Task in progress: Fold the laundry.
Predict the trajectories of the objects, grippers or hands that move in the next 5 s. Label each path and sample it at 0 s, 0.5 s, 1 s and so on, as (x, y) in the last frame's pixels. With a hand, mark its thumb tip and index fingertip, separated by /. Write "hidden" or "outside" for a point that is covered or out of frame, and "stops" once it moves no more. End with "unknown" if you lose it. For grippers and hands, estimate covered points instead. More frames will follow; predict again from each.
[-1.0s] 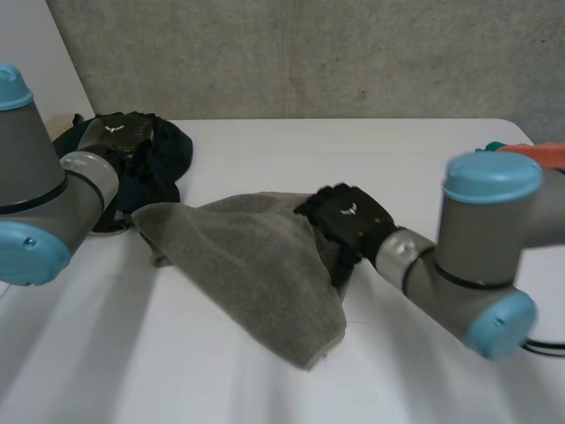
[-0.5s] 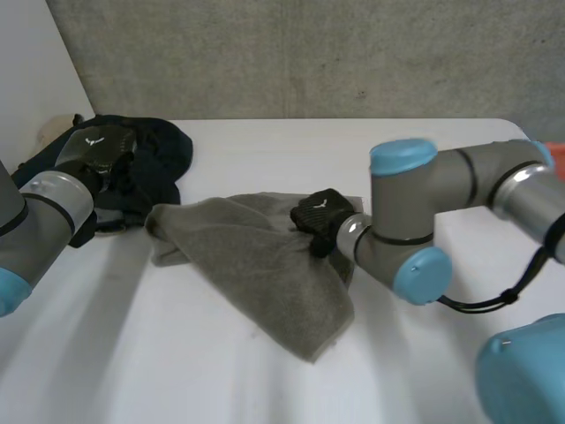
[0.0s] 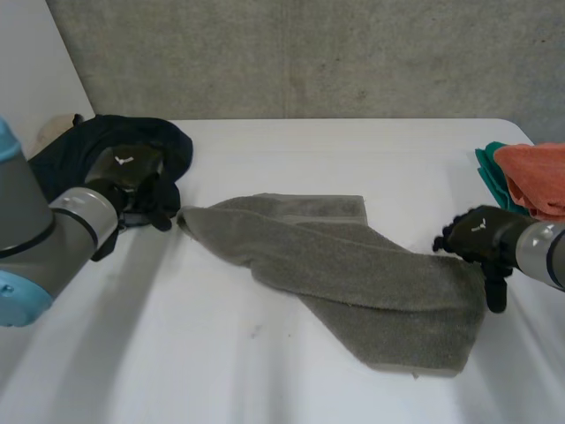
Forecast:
grey towel: (351, 276) (354, 276) (325, 158) (326, 167) (340, 225) (340, 225) (340, 184) (318, 254) (311, 250) (296, 243) (282, 238)
left robot hand: (164, 225)/(164, 190) (178, 235)/(191, 201) (174, 111)/(189, 88) (189, 157)/(200, 141) (199, 254)/(209, 235) (193, 227)/(200, 208) (164, 140)/(171, 119) (183, 148)/(190, 133) (175, 145)/(182, 131) (165, 158)/(172, 142) (160, 171)/(166, 156)
right robot hand: (497, 308)/(436, 247) (405, 274)/(372, 229) (398, 129)/(385, 99) (415, 175)/(400, 148) (435, 277)/(417, 249) (476, 275)/(461, 246) (556, 164)/(547, 152) (487, 180)/(478, 148) (449, 300)/(424, 239) (430, 314)/(410, 267) (435, 269)/(420, 239)

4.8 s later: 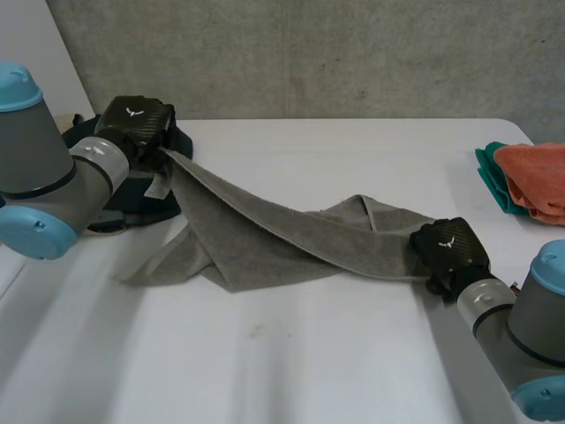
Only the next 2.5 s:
grey towel: (284, 237) (278, 240) (322, 13) (317, 176) (313, 208) (322, 247)
left robot hand: (161, 163)/(167, 148) (159, 183)/(164, 168) outside (177, 244)/(186, 224) (152, 244)/(159, 226) (121, 306)/(136, 284)
right robot hand: (432, 286)/(416, 254) (439, 242)/(427, 216) outside (458, 254)/(448, 237) (468, 249)/(460, 234) (518, 299)/(499, 283)

